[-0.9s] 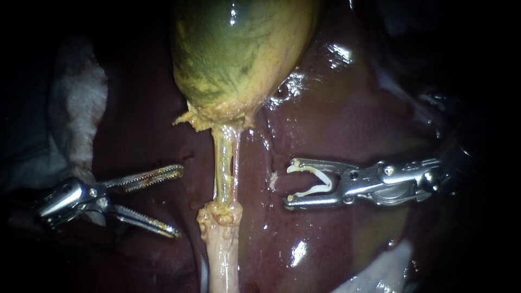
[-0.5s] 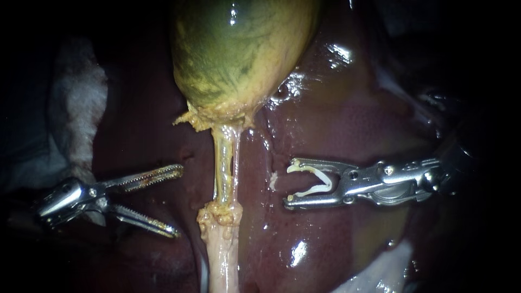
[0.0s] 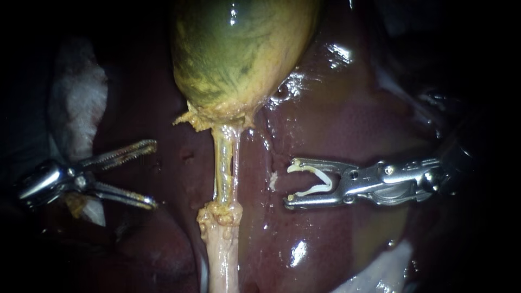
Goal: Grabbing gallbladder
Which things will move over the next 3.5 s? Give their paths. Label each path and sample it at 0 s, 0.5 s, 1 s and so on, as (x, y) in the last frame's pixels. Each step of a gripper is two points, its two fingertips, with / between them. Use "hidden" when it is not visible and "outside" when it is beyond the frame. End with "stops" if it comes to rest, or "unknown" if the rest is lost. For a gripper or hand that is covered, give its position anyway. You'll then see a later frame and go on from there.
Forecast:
green gallbladder: (242, 55) (242, 55) (242, 55) (242, 55) (242, 55) (236, 54) (231, 52) (230, 51)
left gripper: (155, 144)/(155, 205) (160, 107)/(171, 160) (177, 101)/(191, 143) (189, 101)/(202, 130) (193, 111)/(199, 123) (179, 114)/(181, 119) (164, 102)/(167, 107) (161, 99)/(164, 104)

